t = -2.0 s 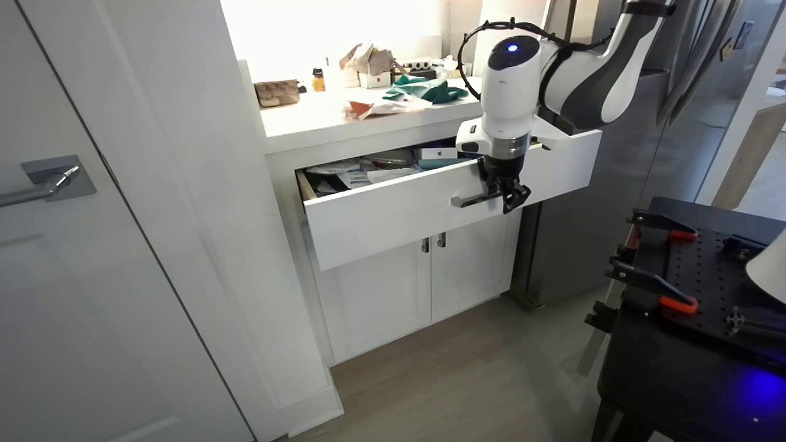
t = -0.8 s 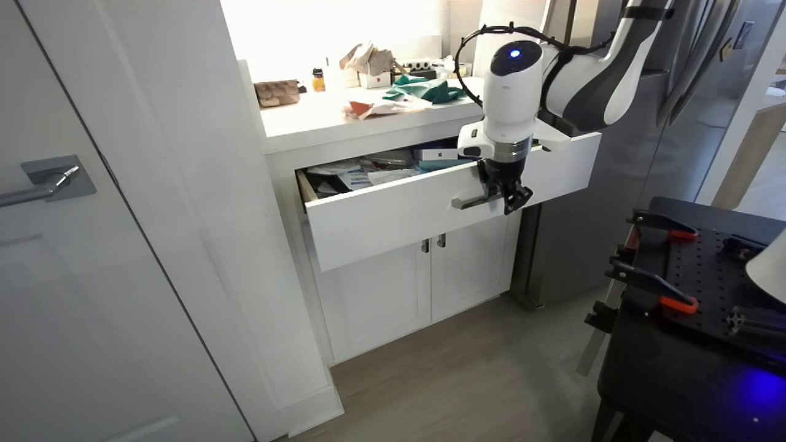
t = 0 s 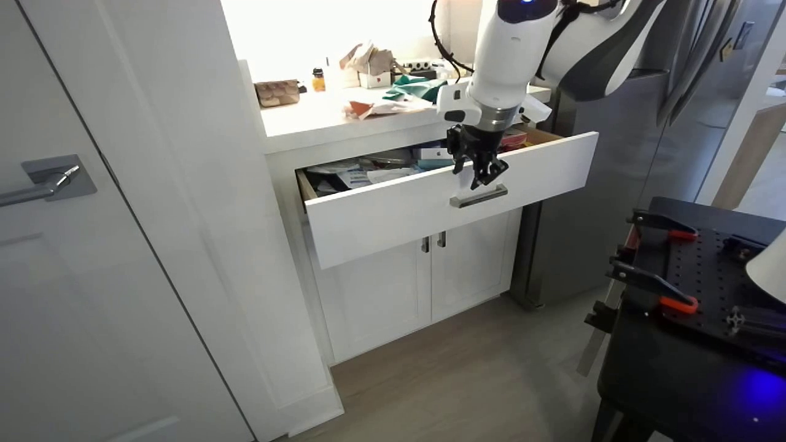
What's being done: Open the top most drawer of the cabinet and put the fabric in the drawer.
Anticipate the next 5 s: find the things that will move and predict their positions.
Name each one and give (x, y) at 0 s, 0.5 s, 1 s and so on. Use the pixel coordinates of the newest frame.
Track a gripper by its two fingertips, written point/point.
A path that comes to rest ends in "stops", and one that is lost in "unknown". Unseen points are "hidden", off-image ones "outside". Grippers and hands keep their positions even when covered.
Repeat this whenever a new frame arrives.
white drawer with metal handle: (447, 188) (447, 188) (448, 189) (450, 191) (453, 193) (457, 196) (460, 199) (463, 201) stops
gripper: (457, 173)/(474, 187) (444, 141)/(461, 157) (456, 108)/(471, 125) (474, 82)/(485, 102) (486, 72)/(492, 91) (486, 71)/(488, 90) (483, 75)/(485, 93) (483, 74)/(482, 91) (478, 69)/(474, 80) (456, 62)/(451, 68) (445, 69)/(437, 72)

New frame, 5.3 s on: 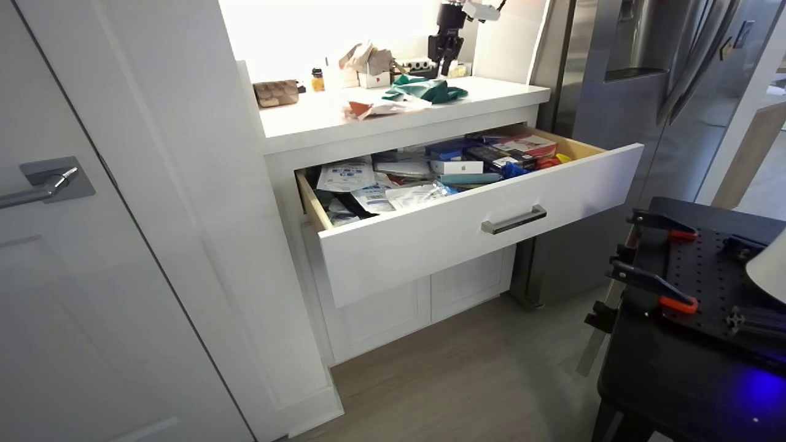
green fabric band: (425, 91) (425, 91) (425, 91) (426, 91) (426, 91) (426, 91) (427, 90) (431, 83) (442, 70) (448, 56) (450, 47)
gripper: (443, 75)/(434, 76) (436, 74)/(425, 71) (430, 79)/(420, 76) (450, 83)/(442, 84) (454, 78)/(447, 83) (451, 84)/(444, 89) (448, 87)/(444, 89) (450, 80)/(449, 80) (459, 23)/(459, 23) outside outside

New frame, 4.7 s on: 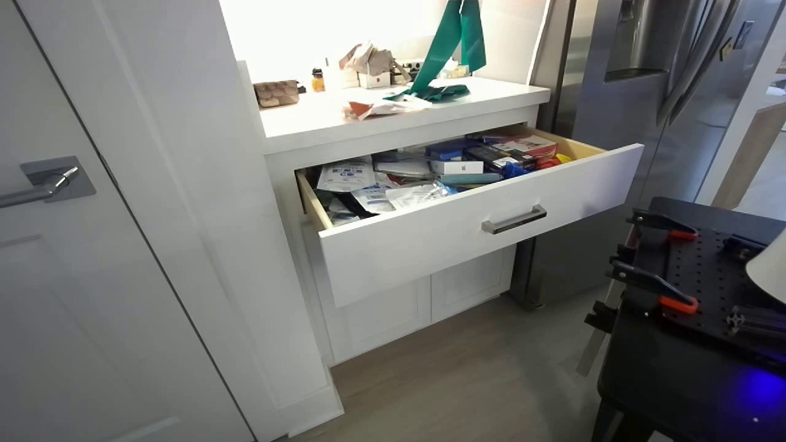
green fabric band: (448, 52) (449, 44) (442, 44) (434, 48) (434, 52) (439, 54) (451, 52) (476, 56) (501, 73) (515, 111) (511, 136)
gripper: outside outside outside outside outside outside outside outside outside (553, 42)/(553, 42) (560, 82)/(560, 83)

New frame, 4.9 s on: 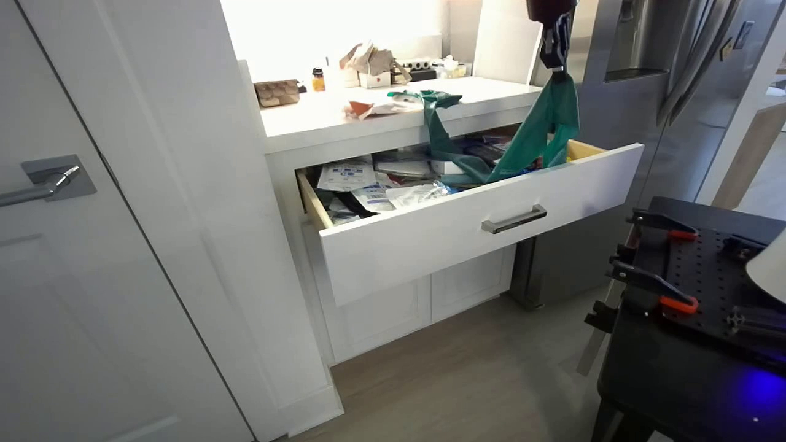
green fabric band: (511, 135) (511, 141) (458, 146) (458, 146) (458, 146) (458, 146) (458, 146) (458, 146) (458, 146) (457, 143) (454, 133)
gripper: (559, 81)/(559, 81) (569, 81)/(565, 90) (575, 58)/(559, 83) (571, 61)/(544, 86) (538, 67)/(507, 86) (504, 61)/(473, 77) (480, 74)/(450, 81) (451, 83)/(421, 83) (447, 100)/(418, 99) (439, 99)/(428, 99) (426, 82)/(425, 82)

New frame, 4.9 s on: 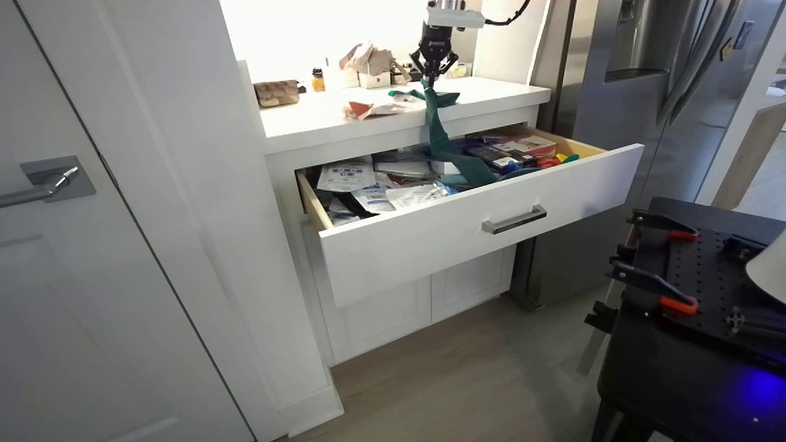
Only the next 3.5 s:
green fabric band: (456, 140) (449, 115) (470, 85) (491, 80) (503, 95) (505, 118) (503, 144) (501, 166)
gripper: (429, 90)/(429, 90) (427, 48)/(426, 48) outside outside outside (515, 10)/(505, 14) (520, 10)/(502, 19) (516, 8)/(498, 18)

